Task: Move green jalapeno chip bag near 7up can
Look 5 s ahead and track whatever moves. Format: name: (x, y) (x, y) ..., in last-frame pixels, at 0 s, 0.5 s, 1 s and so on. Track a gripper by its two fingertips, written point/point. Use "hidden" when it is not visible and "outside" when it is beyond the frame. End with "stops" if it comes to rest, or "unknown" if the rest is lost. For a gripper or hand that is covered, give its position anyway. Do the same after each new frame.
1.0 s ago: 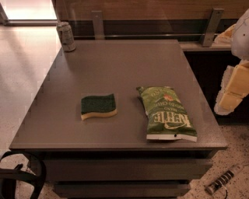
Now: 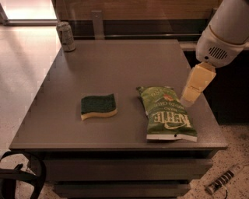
green jalapeno chip bag: (167, 113) (167, 113) (167, 113) (166, 114) (163, 116) (163, 114) (163, 113) (164, 110) (167, 101) (166, 74) (160, 56)
robot gripper with yellow fingers: (186, 104)/(201, 47) (175, 110)/(193, 60) (165, 117)/(186, 72) (155, 122)/(179, 85) (148, 127)/(172, 97) (150, 125)/(168, 107) (151, 123)/(162, 114) (152, 120)/(162, 111) (154, 110)/(163, 102) (154, 82)/(163, 75) (149, 64)/(157, 58)

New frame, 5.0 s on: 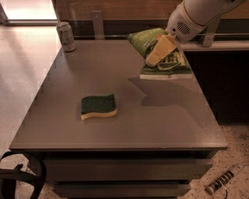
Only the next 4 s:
green jalapeno chip bag: (160, 56) (151, 44) (148, 41) (136, 41) (119, 37) (108, 33) (104, 31) stops
robot gripper with yellow fingers: (149, 64)/(157, 58) (141, 53)/(149, 47) (139, 51)/(147, 45) (128, 50)/(135, 44) (112, 45)/(118, 40) (101, 41)/(108, 36) (98, 39)/(105, 34) stops

